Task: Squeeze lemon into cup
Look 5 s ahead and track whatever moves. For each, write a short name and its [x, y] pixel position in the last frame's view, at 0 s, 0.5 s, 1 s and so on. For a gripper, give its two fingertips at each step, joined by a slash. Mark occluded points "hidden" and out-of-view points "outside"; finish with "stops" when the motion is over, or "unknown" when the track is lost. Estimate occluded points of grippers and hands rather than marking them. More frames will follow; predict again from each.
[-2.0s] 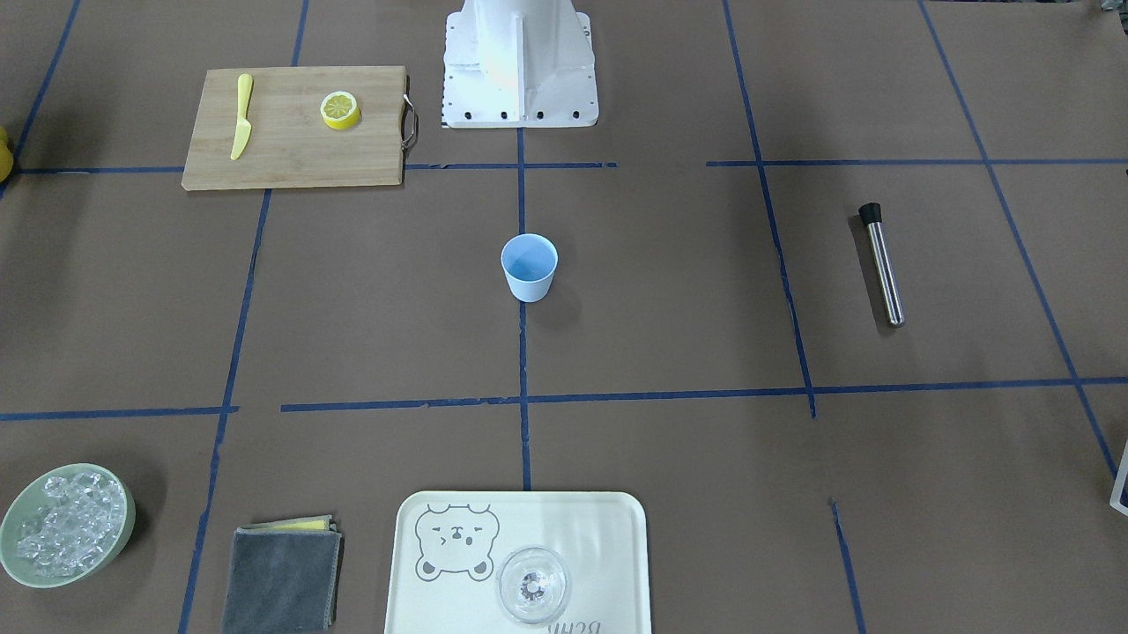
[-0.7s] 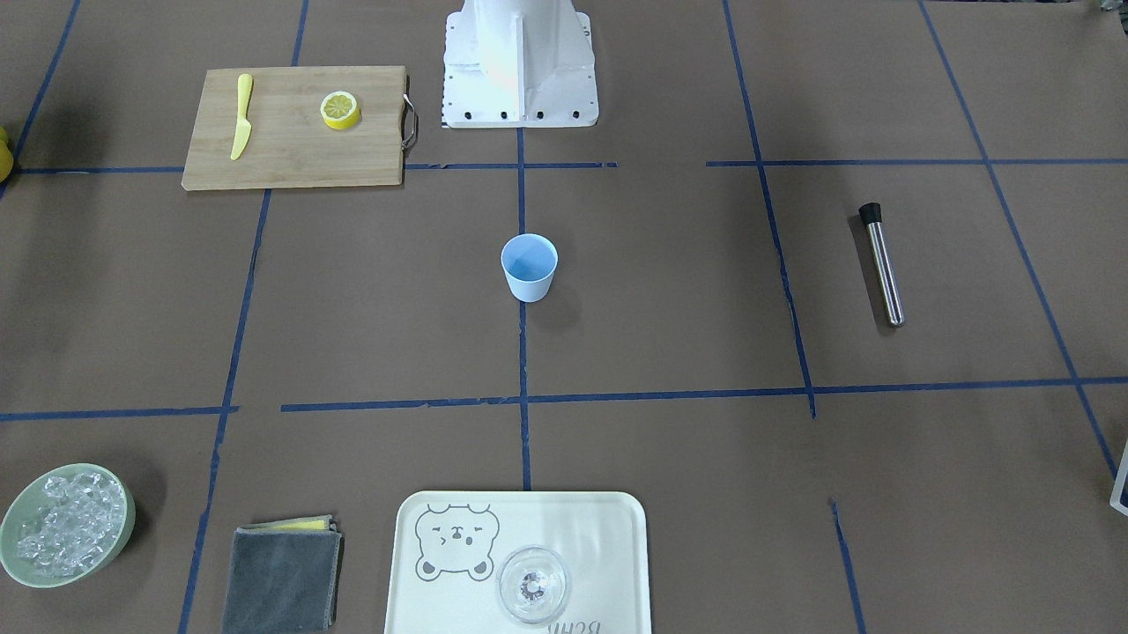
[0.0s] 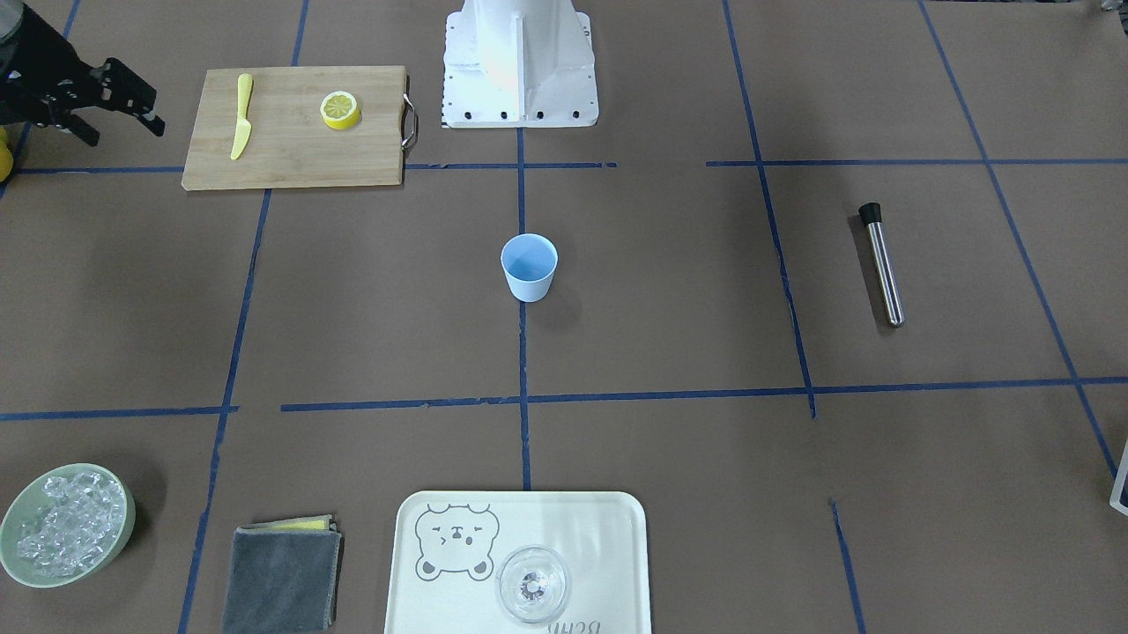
robot's right gripper: [160, 133]/[98, 142] [294, 93]/[237, 101] [343, 80]/[289, 84] [366, 98]/[314, 98] [364, 108]/[313, 106] [360, 113]/[313, 110] [356, 115]/[322, 113] [353, 118]/[321, 116] [347, 115]/[326, 114] [338, 110]/[323, 110] [337, 112]/[321, 111]

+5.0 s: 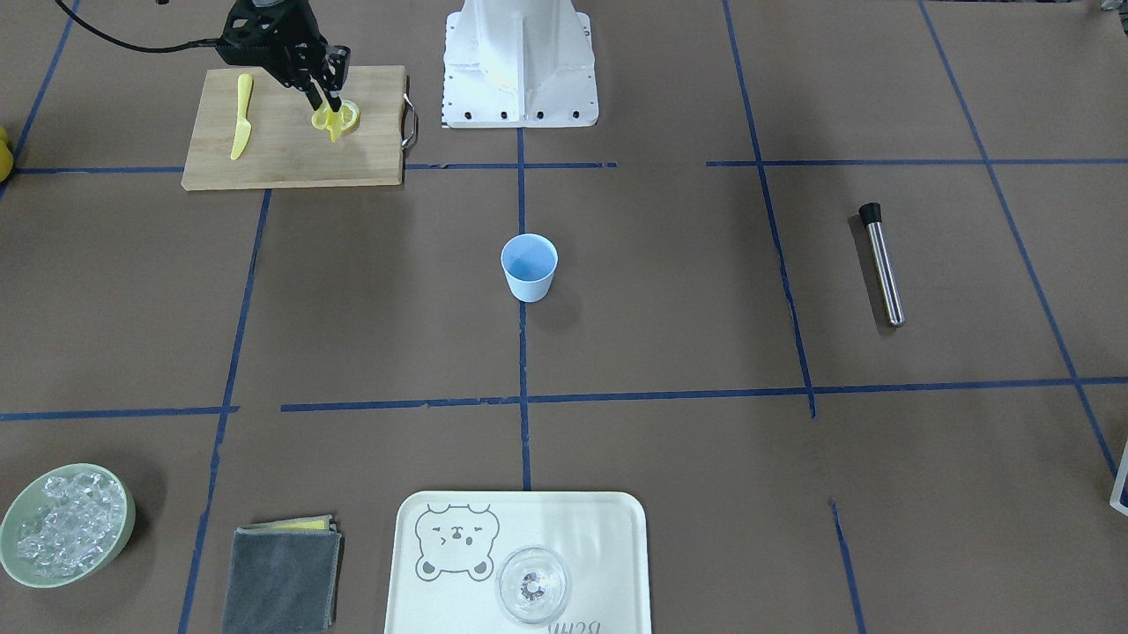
yellow lemon slices: [328, 122] [358, 132] [388, 143] [425, 162] [483, 208] [498, 222] [514, 237] [529, 252] [528, 263] stops
robot's left gripper: outside outside outside outside outside outside outside outside outside outside outside/[1118, 200]
robot's right gripper: [337, 112]/[321, 111] [335, 117]/[319, 116] [367, 120]/[351, 120] [434, 150]/[418, 149] [495, 198]/[478, 196] [524, 229]/[507, 226] [538, 244]/[520, 241] [539, 243]/[520, 239] [548, 244]/[512, 237] [549, 248]/[510, 240] [507, 233]/[449, 222]

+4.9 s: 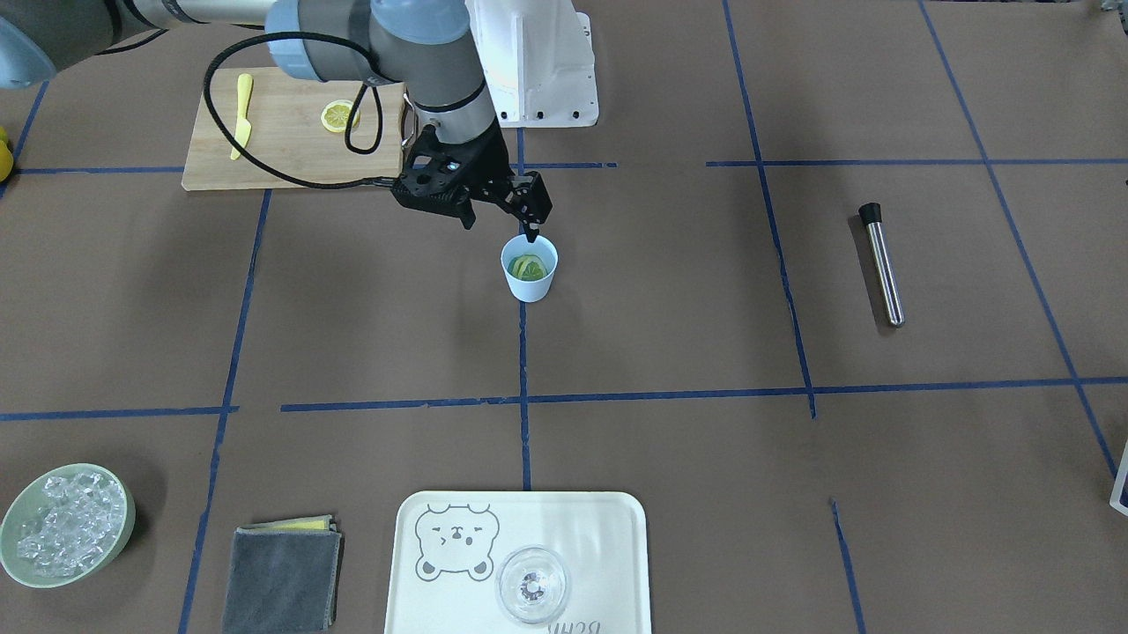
steel muddler with black tip: [881, 264] [881, 264] [881, 264] [881, 264] [881, 264] [881, 264] [881, 264] [875, 259] [867, 252] [828, 245] [734, 237]
robot's left gripper: outside [1087, 242]/[1025, 230] [974, 274]/[917, 267] [924, 276]/[870, 272] [915, 281]/[867, 278] [910, 290]/[864, 287] [904, 291]/[863, 289] [893, 292]/[872, 290] [883, 288]/[866, 286] [858, 279]/[838, 273] [746, 257]/[725, 247]
robot's right gripper: [530, 240]/[475, 229] [414, 217]/[353, 212] [338, 228]/[273, 227] [316, 233]/[250, 233] [315, 234]/[248, 233] [314, 235]/[248, 234] [315, 235]/[248, 234] [316, 236]/[249, 234] [316, 236]/[250, 234] [309, 227]/[242, 226] [292, 215]/[224, 214]

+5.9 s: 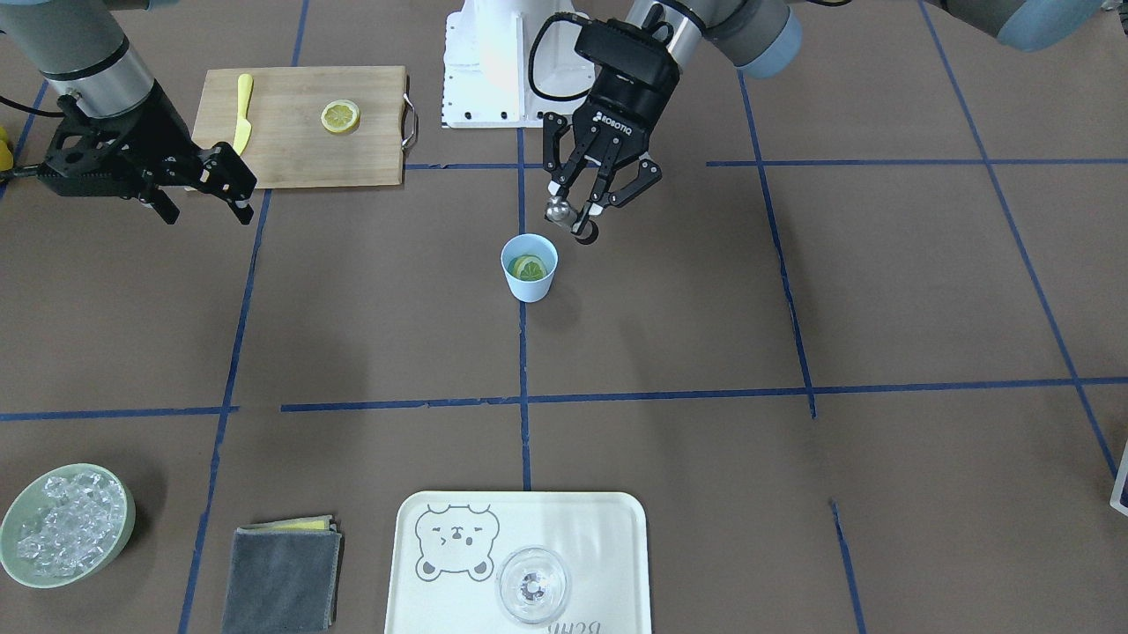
steel muddler with black tip: [573, 222] [554, 223] [536, 224] [522, 227] [523, 235] [515, 225] [507, 214] [498, 203] [520, 197] [580, 229] [661, 252]
robot's left gripper: [569, 234]/[548, 222] [557, 211]/[534, 200] [529, 220]/[506, 211] [523, 228]/[502, 219] [525, 241]/[505, 232] [529, 250]/[510, 243] [527, 248]/[507, 241] [499, 208]/[478, 198] [498, 188]/[475, 179] [559, 225]/[539, 215] [643, 282]/[623, 272]

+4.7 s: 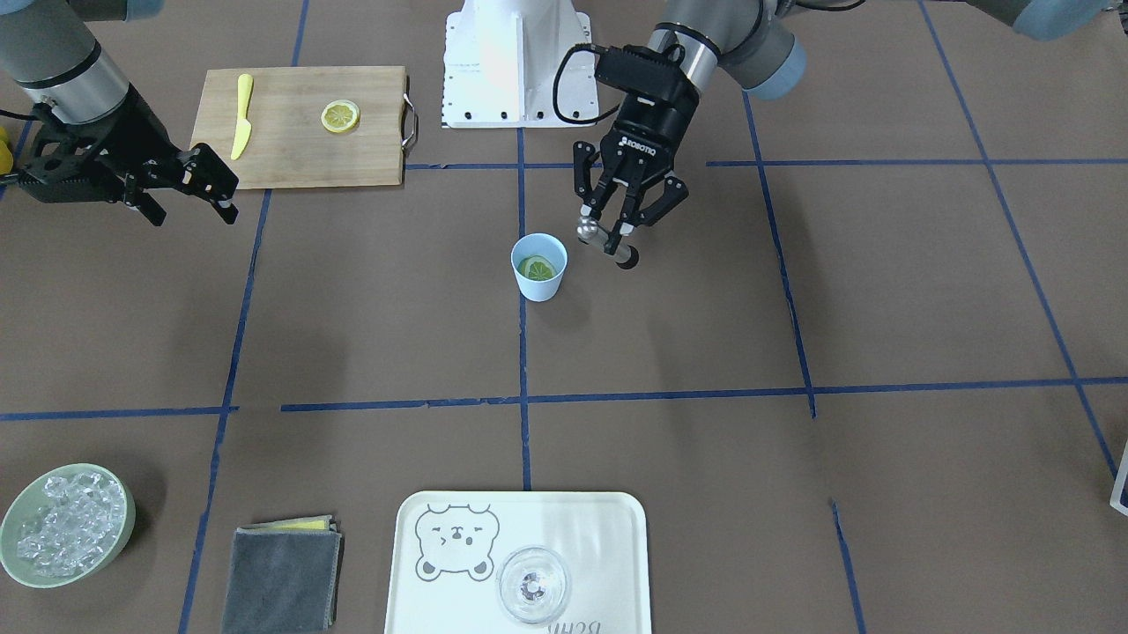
steel muddler with black tip: [608, 245] [709, 258] [810, 271] [874, 277] [900, 274] stops
robot's left gripper: [603, 254]/[583, 245] [706, 298]/[687, 286] [831, 311]/[812, 304] [900, 302]/[882, 301] [915, 301]/[897, 302] stops

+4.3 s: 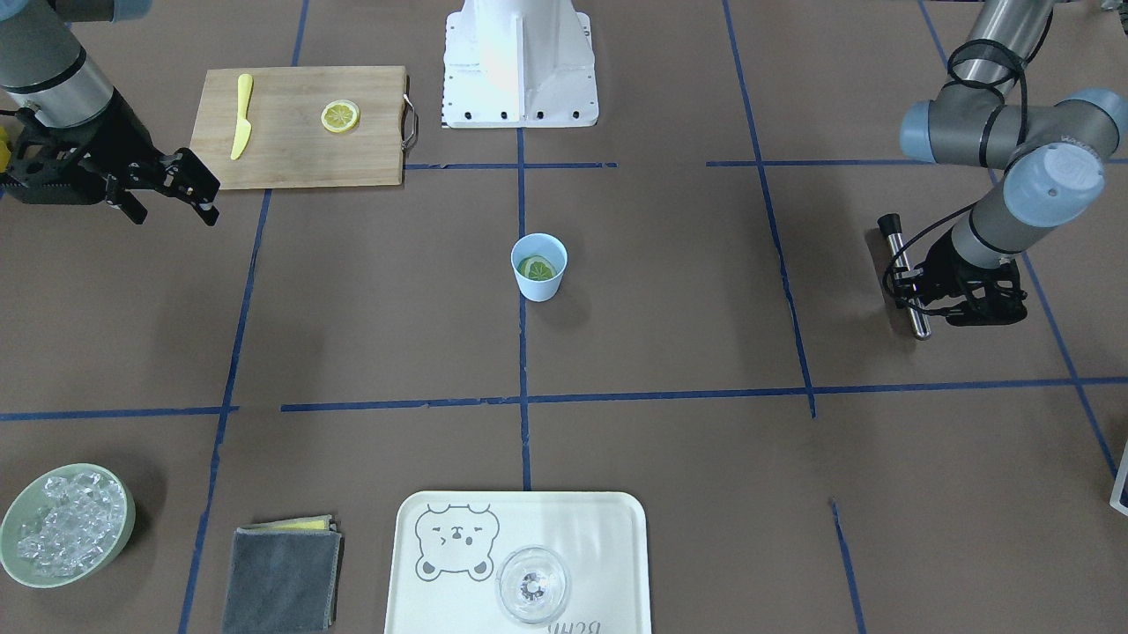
robot's left gripper: [917, 303]/[899, 303] [916, 304]/[899, 304] [925, 303]/[890, 303] [940, 294]/[882, 293] [1032, 264]/[967, 256] outside/[1092, 212] outside outside outside outside/[1118, 152] outside/[1119, 154]
robot's right gripper: [213, 221]/[146, 219] [213, 220]/[147, 219] [214, 219]/[147, 218] [210, 215]/[144, 215] [130, 211]/[61, 215] outside outside stops

